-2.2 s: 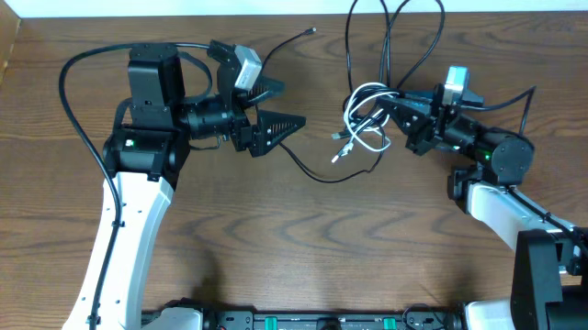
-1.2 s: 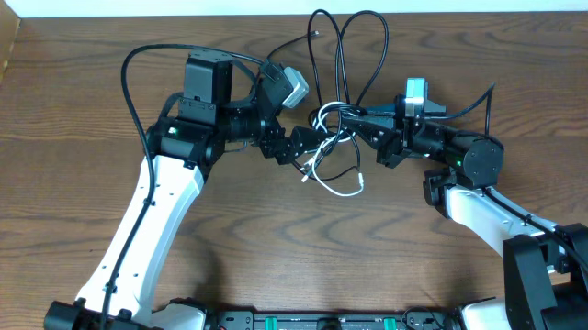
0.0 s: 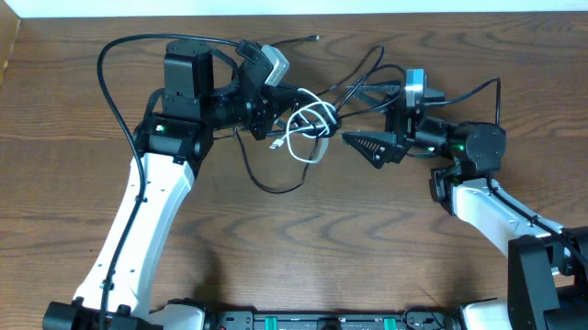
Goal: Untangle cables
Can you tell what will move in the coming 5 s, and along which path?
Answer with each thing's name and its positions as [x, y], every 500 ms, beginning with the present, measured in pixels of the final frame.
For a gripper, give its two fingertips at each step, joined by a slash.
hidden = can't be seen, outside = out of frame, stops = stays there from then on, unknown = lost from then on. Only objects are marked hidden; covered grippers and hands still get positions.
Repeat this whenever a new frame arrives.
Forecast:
black cable: [311, 119] [317, 123] [323, 127] [329, 131] [331, 136] [333, 141] [333, 145] [329, 149] [325, 152] [326, 156] [311, 126]
white cable: [307, 126] [318, 135] [328, 144] [339, 153] [341, 162] [343, 171] [343, 177] [338, 181] [333, 184] [335, 185] [319, 146]
robot's left gripper: [300, 92]/[301, 94] [300, 92]/[301, 93] [292, 91]/[308, 112] [299, 111]/[312, 138] [315, 92]/[326, 125] [321, 107]/[331, 139] [316, 129]/[320, 161] [323, 133]/[325, 158] [336, 150]/[336, 159] [338, 156]/[338, 158] [309, 112]/[310, 114]
robot's right gripper: [344, 134]/[350, 94] [349, 112]/[349, 112] [354, 111]/[354, 111] [355, 100]/[355, 100] [341, 115]/[341, 115] [337, 119]/[337, 119] [344, 114]/[344, 114] [327, 127]/[327, 127] [324, 130]/[324, 130] [326, 134]/[324, 122] [334, 145]/[327, 99]

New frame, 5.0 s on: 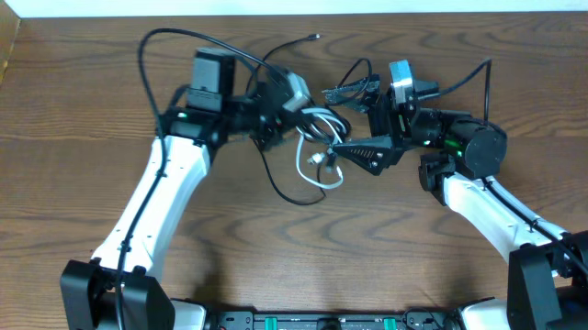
black cable: [311, 126] [285, 96] [284, 91] [286, 95] [287, 95] [272, 99] [283, 101] [282, 105] [280, 109] [274, 113] [249, 119]
white cable: [319, 146] [291, 102] [295, 93] [308, 95] [310, 99] [296, 110] [302, 101] [299, 105] [296, 110] [283, 115] [230, 123]
robot's left gripper: [309, 112]/[310, 114] [266, 76]/[267, 76] [287, 81]/[288, 81] [305, 86]/[306, 86] [301, 87]/[302, 87] [279, 92]/[280, 92] [293, 91]/[295, 91] [313, 96]/[314, 96] [296, 95]/[297, 95] [259, 95]/[260, 95] [206, 107]/[208, 107]
robot's right gripper: [334, 145]/[327, 99] [331, 126]/[329, 97] [306, 131]/[310, 110] [304, 117]/[311, 109] [313, 108]/[313, 108] [312, 109]/[312, 109] [302, 121]/[313, 108] [310, 120]/[310, 120] [311, 120]/[311, 120] [305, 115]/[305, 115] [343, 79]/[343, 79]

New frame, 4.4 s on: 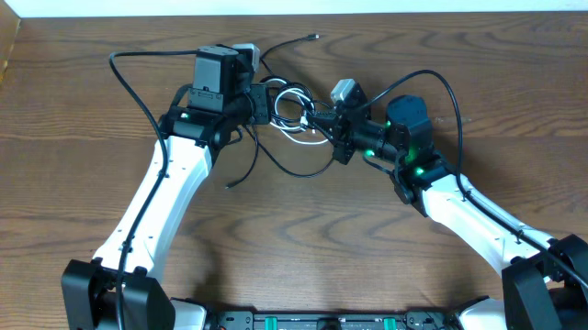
black cable: [279, 112] [254, 118] [236, 122] [247, 120] [258, 117] [271, 115] [280, 115] [291, 124] [276, 127] [252, 128] [228, 128]
white cable: [294, 114] [240, 121] [204, 127] [238, 123] [272, 119] [300, 119] [300, 126] [293, 131] [256, 133] [215, 134] [184, 134]
robot's left gripper: [263, 95]/[265, 95] [219, 106]/[221, 105] [194, 109]/[196, 109] [235, 102]/[236, 101] [261, 101]/[262, 101] [303, 101]/[304, 102] [303, 98]/[304, 99] [279, 107]/[280, 107] [233, 114]/[235, 114] [169, 127]/[171, 126] [137, 135]/[139, 134]
robot's right gripper: [308, 117]/[308, 117] [326, 87]/[326, 87] [374, 79]/[375, 78] [332, 124]/[343, 98] [292, 178]/[301, 141] [295, 169]/[308, 139] [301, 150]/[301, 150] [316, 148]/[316, 148] [366, 120]/[366, 120] [388, 107]/[388, 107] [397, 103]/[397, 103]

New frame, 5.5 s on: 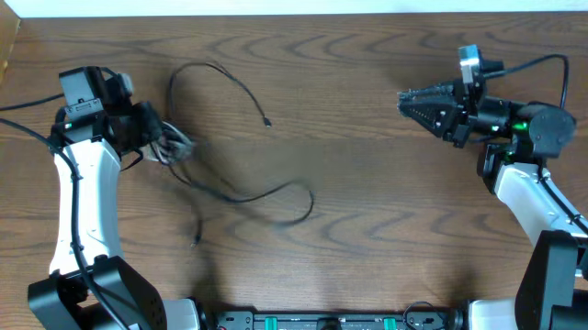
black cable: [210, 156] [245, 161] [280, 166] [289, 181] [293, 185] [299, 188] [305, 190] [310, 193] stops
white cable: [171, 145] [227, 134] [283, 122] [300, 138] [309, 143] [315, 144] [318, 140] [324, 142] [324, 153] stops
robot's left gripper: [157, 123]/[158, 123] [230, 97]/[231, 97] [282, 110]/[283, 111] [297, 135]/[297, 137] [311, 140]/[311, 141] [317, 137]/[317, 139] [304, 140]/[307, 146] [279, 134]/[298, 162] stops
robot's right gripper: [400, 107]/[400, 100] [386, 123]/[383, 108] [345, 127]/[355, 121] [322, 139]/[338, 121] [317, 148]/[334, 120] [321, 141]/[322, 139] [328, 136]/[328, 136] [332, 127]/[332, 127] [336, 149]/[344, 138] [356, 148]/[379, 133] [352, 151]/[375, 133]

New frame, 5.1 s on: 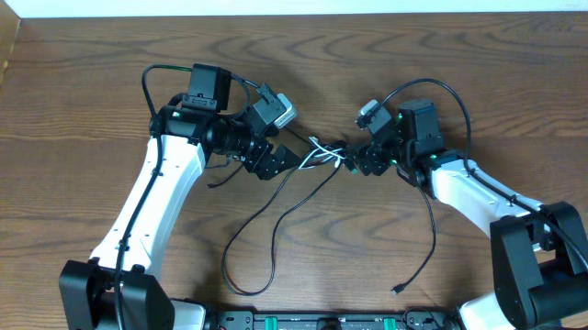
black cable: [311, 197] [307, 198] [304, 197] [300, 195] [305, 188] [309, 184] [313, 192] [317, 191] [319, 192] [322, 194] [305, 211]
white cable: [322, 153] [317, 155] [318, 157] [318, 158] [318, 144] [318, 137] [322, 145] [328, 145] [333, 148] [338, 151] [313, 169]
robot's left gripper: [279, 133]/[298, 162] [279, 133]/[298, 162] [279, 133]/[298, 162] [279, 133]/[298, 162] [279, 135]/[298, 163] [279, 135]/[298, 163] [283, 124]/[301, 157] [287, 121]/[303, 160] [302, 144]/[302, 146] [303, 153]/[303, 154] [293, 172]/[294, 173]
robot's right gripper: [346, 151]/[368, 132] [334, 152]/[353, 132] [323, 164]/[334, 142] [323, 158]/[323, 158] [308, 137]/[308, 137] [330, 138]/[330, 138] [343, 140]/[343, 140] [341, 141]/[341, 141] [340, 142]/[340, 142] [341, 137]/[341, 137] [347, 121]/[347, 121]

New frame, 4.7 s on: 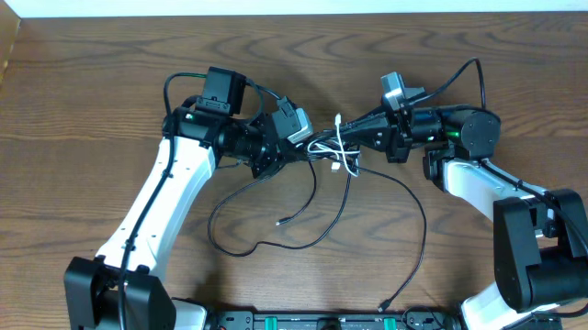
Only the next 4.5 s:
black cable: [322, 195] [294, 222] [309, 214] [312, 208] [304, 193] [291, 178] [286, 177] [294, 186] [302, 196] [305, 196]
white cable: [338, 150] [297, 182] [327, 170] [325, 166] [312, 145] [298, 128] [291, 128] [295, 137] [295, 147] [297, 146]
robot's left gripper: [303, 154]/[303, 156] [288, 173]/[288, 175] [311, 162]/[311, 163] [317, 153]/[317, 154] [300, 123]/[301, 124] [287, 102]/[288, 103] [275, 109]/[276, 110] [295, 118]/[296, 119] [312, 116]/[313, 118] [313, 116]/[313, 118]
robot's right gripper: [341, 134]/[341, 134] [356, 113]/[356, 113] [358, 148]/[349, 114] [332, 156]/[327, 131] [322, 160]/[333, 144] [316, 172]/[330, 156] [309, 125]/[321, 105] [299, 113]/[319, 104] [306, 141]/[335, 138] [306, 140]/[334, 136]

